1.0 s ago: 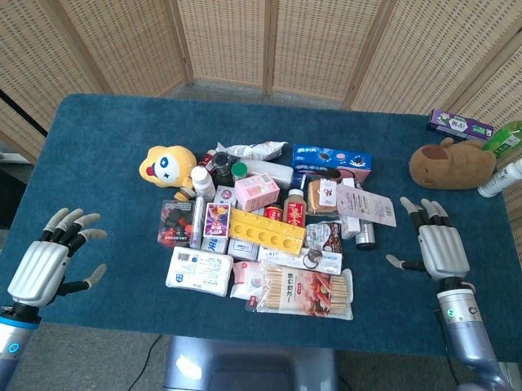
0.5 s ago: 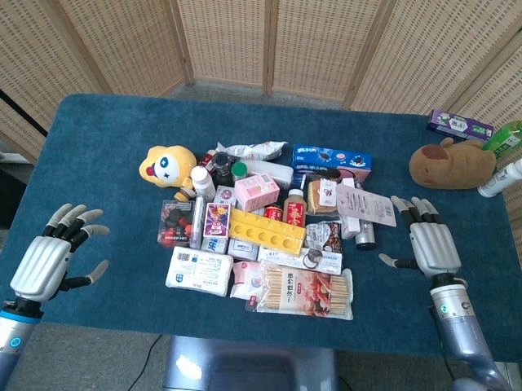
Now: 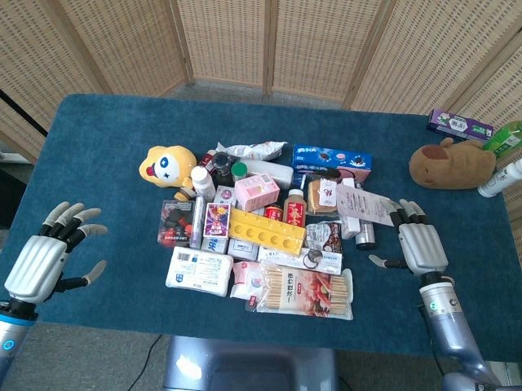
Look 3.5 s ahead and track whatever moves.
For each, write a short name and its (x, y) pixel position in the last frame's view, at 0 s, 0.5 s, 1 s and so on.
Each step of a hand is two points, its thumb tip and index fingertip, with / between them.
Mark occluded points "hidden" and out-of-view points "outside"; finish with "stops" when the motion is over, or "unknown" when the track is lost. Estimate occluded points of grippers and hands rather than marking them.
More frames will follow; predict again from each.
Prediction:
pale pink flat packet: (365, 204) (365, 204) (364, 204) (364, 204) (372, 206) (391, 209) (407, 205) (406, 195)
narrow white box: (349, 209) (349, 209) (349, 209) (349, 209) (350, 212) (351, 219) stops
left robot hand: (104, 262)/(106, 231) (96, 264)/(98, 232) (92, 265)/(93, 232) (89, 266)/(90, 232) (86, 267)/(85, 232) (77, 267)/(77, 232) stops
right robot hand: (370, 257)/(382, 200) (344, 244)/(352, 188) (335, 226)/(344, 176) (334, 218)/(343, 173) (341, 216)/(352, 175) (352, 206)/(367, 172) (355, 200)/(366, 167) (348, 194)/(358, 160)

